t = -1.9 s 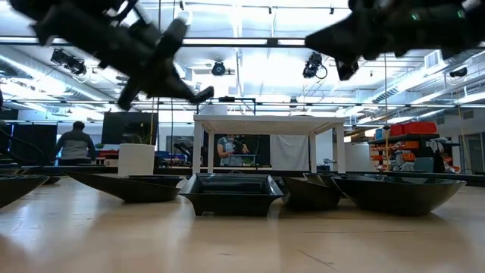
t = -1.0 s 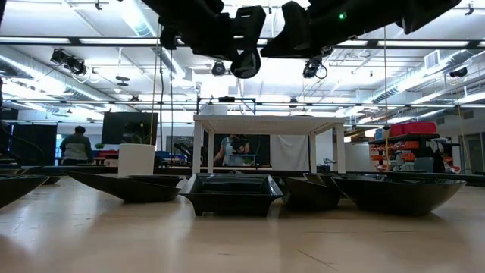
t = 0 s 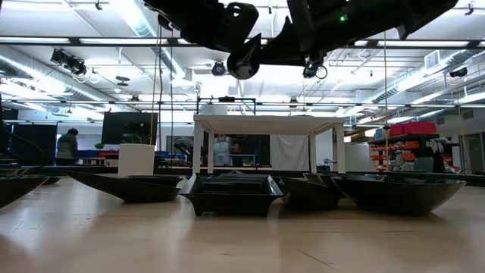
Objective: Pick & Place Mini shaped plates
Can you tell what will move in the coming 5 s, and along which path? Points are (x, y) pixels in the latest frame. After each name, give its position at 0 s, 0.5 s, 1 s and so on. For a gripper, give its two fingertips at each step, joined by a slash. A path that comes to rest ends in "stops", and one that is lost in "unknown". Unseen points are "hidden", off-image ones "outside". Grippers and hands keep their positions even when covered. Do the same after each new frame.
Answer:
black teardrop plate: (244, 59) (253, 72) (277, 68) (264, 99) (271, 105) (269, 105) (270, 114) stops
robot's left gripper: (237, 49)/(237, 49) (247, 60)/(253, 61) (217, 29)/(233, 36) (216, 38)/(231, 42) (218, 39)/(233, 43) (218, 39)/(233, 43) (218, 39)/(233, 43) (218, 40)/(233, 44) (221, 45)/(235, 48) stops
robot's right gripper: (256, 59)/(261, 62) (260, 67)/(261, 67) (283, 66)/(283, 66) (269, 96)/(269, 96) (275, 101)/(275, 101) (274, 103)/(275, 103) (273, 103)/(276, 104) (266, 93)/(271, 96) (273, 106)/(274, 106) (273, 112)/(273, 113) (281, 101)/(281, 101)

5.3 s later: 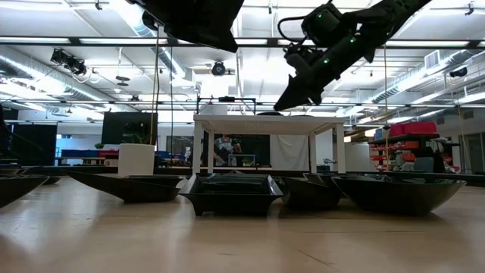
black square plate: (336, 187) (336, 187) (336, 187) (336, 187) (336, 187) (338, 184) (338, 167) (320, 83) (306, 103) (300, 111) (300, 115)
robot's left gripper: (221, 46)/(236, 48) (221, 46)/(236, 49) (222, 47)/(236, 49) (226, 53)/(241, 55) (234, 70)/(249, 70) (239, 76)/(253, 75) stops
robot's right gripper: (275, 109)/(276, 110) (279, 113)/(280, 113) (272, 90)/(272, 90) (325, 49)/(325, 49) (345, 124)/(344, 125) (328, 174)/(322, 175) (333, 178)/(331, 178) (323, 80)/(323, 81) (310, 90)/(310, 90) (309, 108)/(309, 109) (305, 106)/(308, 107)

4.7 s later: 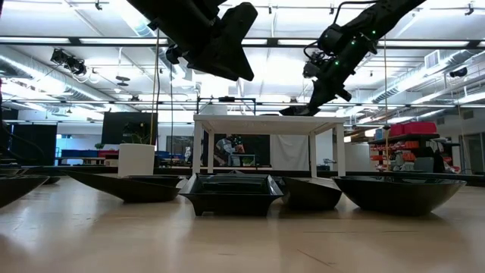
black square plate: (155, 185) (155, 185) (155, 185) (155, 185) (155, 185) (155, 185) (153, 185) (148, 182) (144, 174) (142, 163) (206, 63)
black teardrop plate: (127, 187) (127, 187) (127, 187) (127, 187) (127, 187) (133, 187) (144, 186) (141, 186) (136, 187) stops
robot's left gripper: (238, 78)/(252, 77) (238, 78)/(252, 77) (238, 78)/(252, 76) (221, 106)/(230, 103) (161, 132)/(164, 131) (159, 174)/(164, 184) (156, 183)/(158, 187) (154, 183)/(155, 185) (151, 180)/(151, 181) (149, 153)/(149, 153) (207, 60)/(207, 60)
robot's right gripper: (309, 108)/(309, 109) (302, 97)/(306, 99) (318, 21)/(311, 32) (370, 55)/(355, 67) (358, 39)/(345, 50) (359, 39)/(346, 50) (359, 39)/(346, 50) (358, 39)/(345, 50) (354, 45)/(343, 55) stops

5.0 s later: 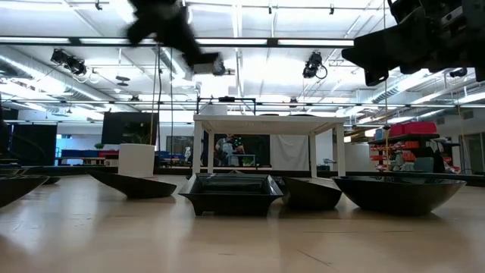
black square plate: (206, 63) (231, 86) (231, 97) (232, 107) (232, 112) (232, 114) hidden hidden hidden hidden hidden
robot's left gripper: (207, 60)/(207, 60) (236, 82)/(237, 82) (240, 105)/(240, 105) (235, 109)/(235, 109) (233, 109)/(233, 110) (231, 109)/(234, 111) (221, 78)/(226, 76) (204, 74)/(208, 74) (206, 111)/(210, 105) (227, 92)/(231, 84) (227, 93)/(231, 86)
robot's right gripper: (354, 44)/(343, 55) (353, 44)/(342, 54) (353, 45)/(342, 55) (353, 45)/(342, 55) (353, 45)/(342, 55) (353, 45)/(342, 55) (353, 46)/(342, 57) (353, 50)/(343, 60) (360, 50)/(347, 64) (402, 143)/(372, 143) (382, 173)/(355, 179)

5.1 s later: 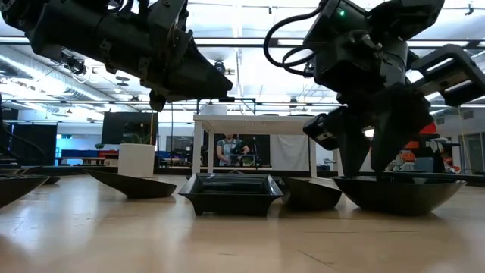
black round plate: (399, 194) (399, 194) (399, 194) (399, 194) (364, 112) (320, 48) (303, 89) (298, 109) (301, 115) stops
robot's right gripper: (377, 169)/(353, 175) (370, 171)/(359, 174) (379, 183)/(358, 190) (365, 180)/(354, 183) (349, 121)/(349, 121) (316, 44)/(316, 44) (309, 97)/(309, 97) (310, 110)/(310, 110) (312, 112)/(313, 114) (305, 84)/(309, 90) (338, 48)/(330, 57)

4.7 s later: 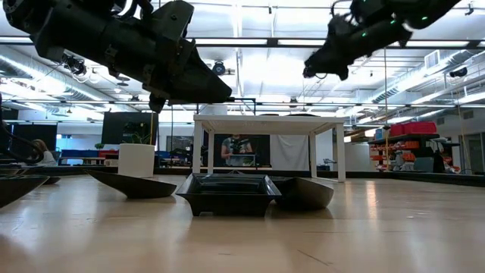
black teardrop plate: (133, 185) (133, 185) (133, 185) (133, 185) (133, 185) (134, 185) (141, 185) (147, 185) (145, 185) (166, 165) (216, 114)
robot's left gripper: (225, 98)/(230, 92) (222, 91)/(226, 84) (222, 41)/(222, 38) (155, 122)/(159, 117) (108, 155)/(111, 149) (151, 134)/(151, 134) (87, 201)/(87, 200) (102, 159)/(103, 159) (117, 174)/(139, 162) (140, 184)/(152, 178) (176, 132)/(177, 131)
robot's right gripper: (304, 64)/(306, 71) (363, 75)/(353, 84) (373, 81)/(363, 90) (356, 85)/(345, 94) (343, 99)/(333, 106) (341, 96)/(331, 103) (340, 93)/(330, 100) (340, 93)/(330, 100) (340, 93)/(330, 100) (339, 89)/(329, 97) (331, 88)/(323, 95)

